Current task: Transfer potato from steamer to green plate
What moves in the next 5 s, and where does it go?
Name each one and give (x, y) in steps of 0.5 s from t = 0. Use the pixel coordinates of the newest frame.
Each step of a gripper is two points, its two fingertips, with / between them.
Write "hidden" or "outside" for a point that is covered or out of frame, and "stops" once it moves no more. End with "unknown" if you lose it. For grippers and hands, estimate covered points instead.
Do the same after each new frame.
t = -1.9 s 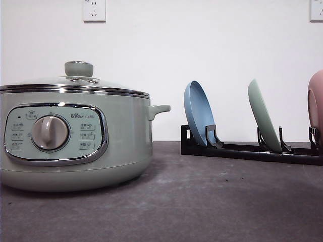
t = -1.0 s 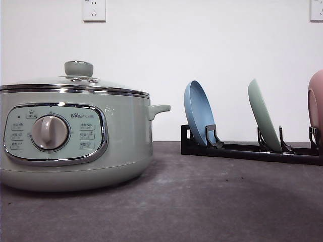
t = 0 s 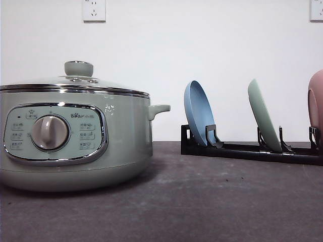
green plate: (264, 116) (264, 116) (264, 116) (264, 116) (264, 116) (264, 116) (264, 116) (264, 116) (259, 94) (248, 52) (271, 23)
right gripper: outside outside outside outside (248, 37)/(276, 48) (244, 59)/(271, 68) (244, 83)/(264, 89) (247, 88)/(256, 89) (242, 66)/(248, 65) (231, 21)/(237, 19) outside

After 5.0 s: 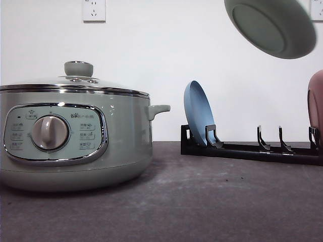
green plate: (271, 23) (264, 71) (261, 132) (257, 181) (254, 198) stops
right gripper: outside (239, 75)/(244, 66) (238, 132)/(241, 122) (229, 198)/(232, 186) (207, 203)/(218, 188) (173, 92)/(192, 90) outside outside outside outside outside

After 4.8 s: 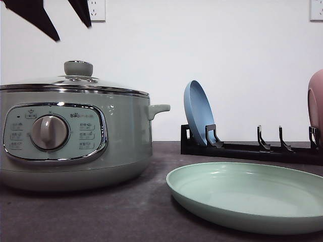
glass steamer lid: (75, 82) (75, 82) (75, 82) (75, 81) (64, 63) (29, 28) (1, 11) stops
left gripper: (58, 41)/(90, 28) (62, 63)/(95, 55) (65, 76)/(96, 72) (67, 75)/(91, 72) (57, 54)/(81, 51) (42, 26)/(66, 24) outside outside outside outside outside
right gripper: outside outside outside outside outside outside outside outside (131, 24)/(149, 28) (88, 77)/(105, 76) (64, 114)/(80, 110)

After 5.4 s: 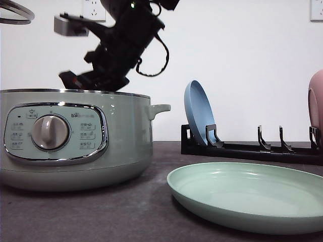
glass steamer lid: (0, 10) (0, 10) (0, 10) (0, 9) (0, 9) (0, 7) (0, 6) (0, 3) (1, 2) (7, 5) (15, 9)
orange-brown potato: hidden hidden hidden hidden (101, 49) (169, 4) (231, 8) (258, 55) (257, 128) (256, 153) (255, 168)
right gripper: (66, 126)/(83, 121) (83, 140)/(100, 135) (81, 136)/(96, 131) (79, 121)/(94, 117) (86, 48)/(108, 49) (139, 0)/(167, 7) outside (233, 53)/(276, 54) (229, 124)/(273, 127) (222, 121)/(271, 126) (215, 97)/(269, 106)

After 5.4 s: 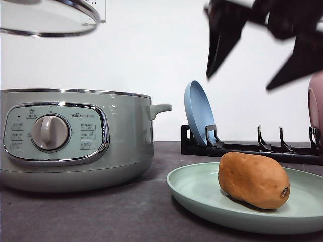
glass steamer lid: (21, 12) (52, 47) (70, 74) (83, 80) (80, 81) (77, 81) (73, 79) (75, 81) stops
left gripper: outside (44, 30)/(72, 30) (64, 61)/(89, 60) (77, 72)/(101, 70) (74, 72)/(98, 70) (71, 72)/(95, 70) (65, 71)/(90, 71) (68, 73)/(93, 72) (66, 74)/(99, 74) outside outside

